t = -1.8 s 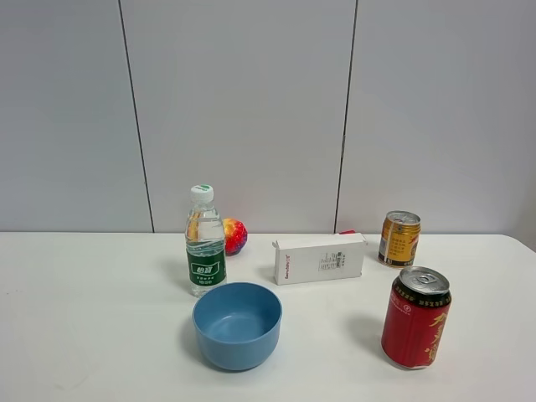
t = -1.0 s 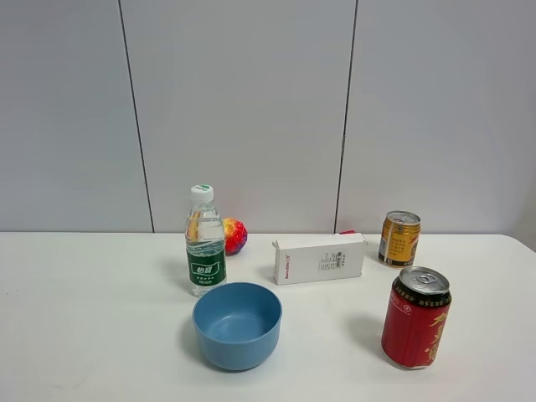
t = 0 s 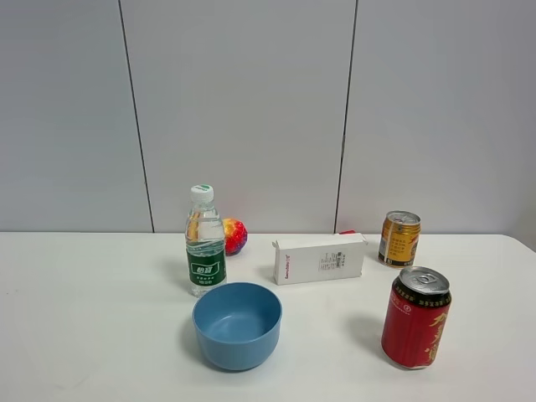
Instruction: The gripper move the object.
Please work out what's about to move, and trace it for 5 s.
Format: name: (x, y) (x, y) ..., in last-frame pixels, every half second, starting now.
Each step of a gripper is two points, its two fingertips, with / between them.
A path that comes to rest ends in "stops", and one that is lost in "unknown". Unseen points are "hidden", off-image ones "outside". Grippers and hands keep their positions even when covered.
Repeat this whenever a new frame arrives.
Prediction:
red drink can: (416, 317) (416, 317) (416, 317) (416, 317) (416, 317) (416, 317) (416, 318) (394, 268) (349, 155) (302, 103) (291, 156)
black robot gripper: outside outside outside (460, 183)/(534, 169) (416, 245)/(492, 233) (385, 294)/(460, 282) (383, 316)/(449, 303) (369, 272)/(425, 261) (322, 158)/(379, 149) (278, 106)/(329, 98) (270, 159)/(311, 152)

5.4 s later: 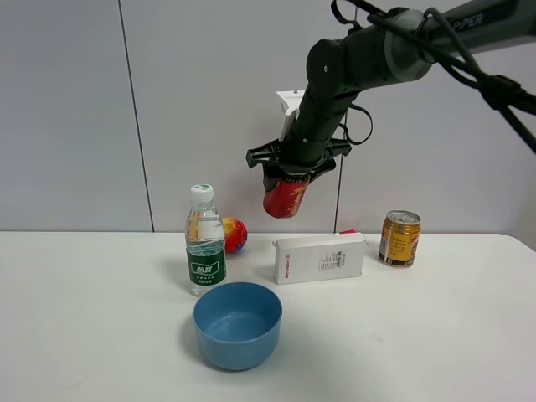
red drink can: (287, 189) (281, 218) (281, 220) (279, 224) (278, 227) (275, 225) (271, 224) stops
black robot gripper: (268, 191)/(303, 186) (262, 221)/(297, 217) (262, 222)/(297, 219) (260, 227)/(295, 223) (259, 229)/(294, 226) (257, 226)/(293, 222) (253, 221)/(295, 217) (270, 130)/(321, 124) (323, 39)/(385, 32) (416, 12)/(491, 5) outside

